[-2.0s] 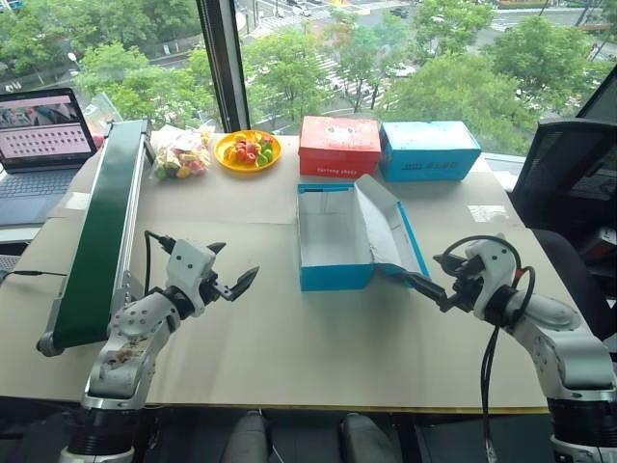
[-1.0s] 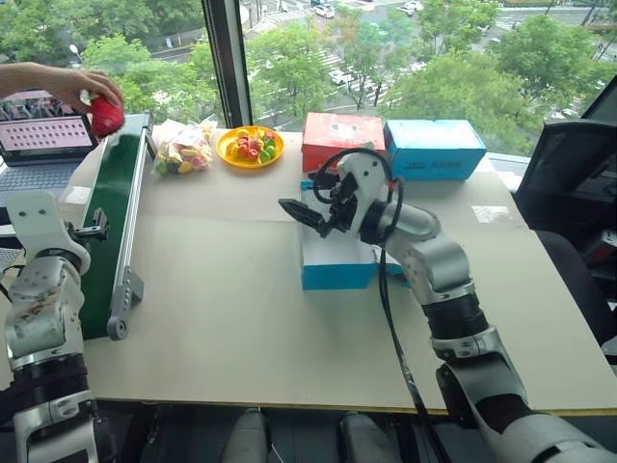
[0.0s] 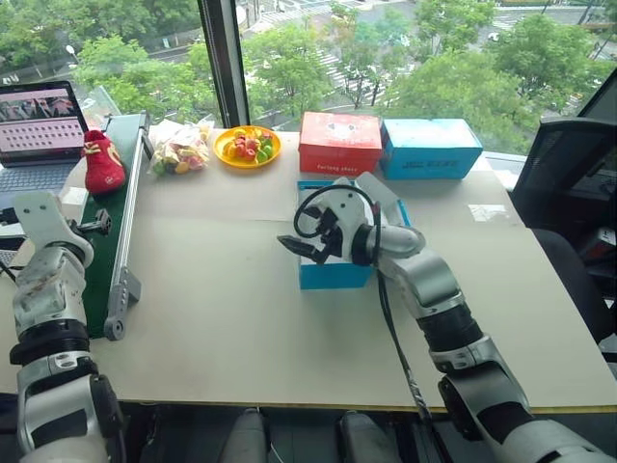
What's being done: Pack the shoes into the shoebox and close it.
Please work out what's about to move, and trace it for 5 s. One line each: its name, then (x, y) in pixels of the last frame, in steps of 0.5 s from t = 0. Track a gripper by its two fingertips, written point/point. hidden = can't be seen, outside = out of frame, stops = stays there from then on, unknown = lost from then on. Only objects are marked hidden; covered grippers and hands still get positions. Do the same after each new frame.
red shoe: (103, 164) (94, 193) (89, 218) (92, 204) (146, 178) (241, 154) (302, 138) (323, 140) (341, 139) (331, 134) (323, 196)
left gripper: (102, 209)/(63, 210) (97, 208)/(58, 209) (101, 223)/(70, 221) (96, 212)/(73, 210) (145, 187)/(126, 185) (236, 165)/(218, 162) (296, 149)/(278, 145) (316, 152)/(298, 148) (335, 151)/(315, 148) (326, 157)/(294, 139) (250, 186)/(212, 169)
right gripper: (277, 237)/(303, 210) (276, 237)/(302, 211) (278, 236)/(304, 211) (250, 209)/(276, 182) (270, 187)/(293, 167) (315, 170)/(331, 163) (346, 154)/(357, 155) (345, 151)/(357, 152) (346, 149)/(357, 149) (339, 144)/(351, 143) (332, 196)/(339, 185)

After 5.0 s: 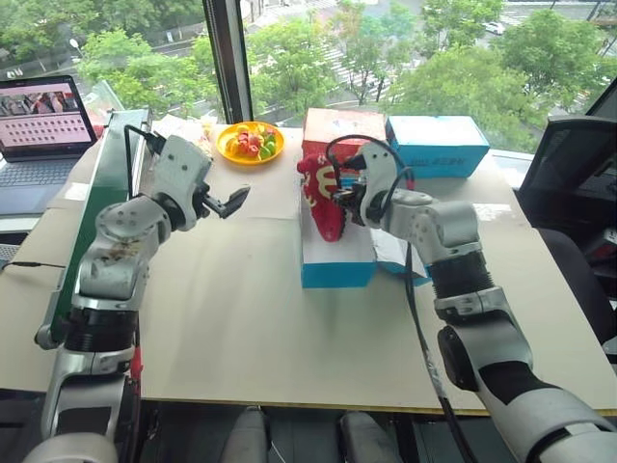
red shoe: (323, 196) (347, 231) (344, 233) (344, 233) hidden hidden hidden hidden hidden hidden (343, 232)
red shoe: hidden hidden hidden hidden hidden (117, 132) (108, 157) (101, 185) (93, 210) (137, 195) (252, 139)
left gripper: (250, 186)/(212, 169) (265, 215)/(228, 192) (252, 210)/(212, 193) (179, 203)/(133, 196) (131, 209)/(87, 207) (120, 217)/(78, 214) (114, 221)/(73, 220) (109, 228)/(67, 227) (112, 229)/(72, 227) (153, 212)/(118, 207) (262, 160)/(229, 149)
right gripper: (332, 196)/(339, 185) (354, 234)/(358, 218) (329, 209)/(342, 183) (279, 181)/(307, 155) (267, 221)/(288, 193) (262, 242)/(283, 213) (266, 229)/(292, 204) (265, 225)/(293, 201) (268, 224)/(296, 201) (280, 198)/(305, 182) (305, 135)/(324, 134)

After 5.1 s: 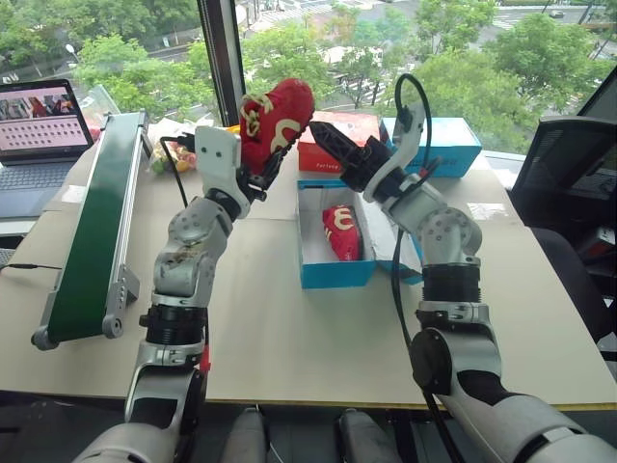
red shoe: (275, 127) (310, 138) (316, 127) (337, 117) (328, 189) (326, 211) (325, 233) (324, 246) stops
left gripper: (284, 150)/(251, 138) (321, 160)/(285, 150) (313, 169)/(276, 155) (274, 211)/(241, 187) (288, 235)/(259, 207) (282, 238)/(253, 209) (275, 240)/(246, 211) (276, 245)/(249, 214) (279, 245)/(258, 212) (282, 245)/(266, 209) (245, 233)/(229, 198)
right gripper: (309, 123)/(328, 124) (311, 123)/(331, 126) (329, 121)/(342, 121) (348, 109)/(361, 109) (335, 181)/(347, 175) (330, 201)/(340, 189) (324, 221)/(334, 204) (321, 209)/(344, 189) (352, 253)/(375, 238) (384, 298)/(405, 287) (402, 268)/(420, 260)

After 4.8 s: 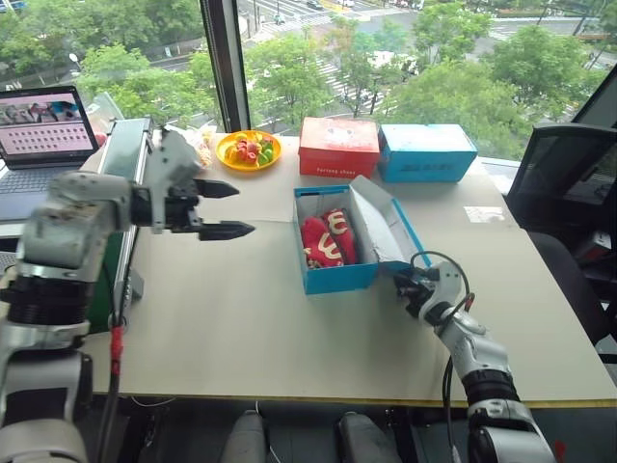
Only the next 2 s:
blue shoebox with hinged lid: (357, 236) (367, 226) (338, 233) (333, 237) (334, 237)
left gripper: (255, 229)/(240, 192) (229, 240)/(213, 206) (222, 243)/(203, 208) (228, 240)/(205, 206) (235, 240)/(211, 206)
right gripper: (393, 277)/(412, 268) (415, 255)/(432, 248) (343, 239)/(358, 236) (306, 239)/(308, 221) (293, 226)/(303, 215)

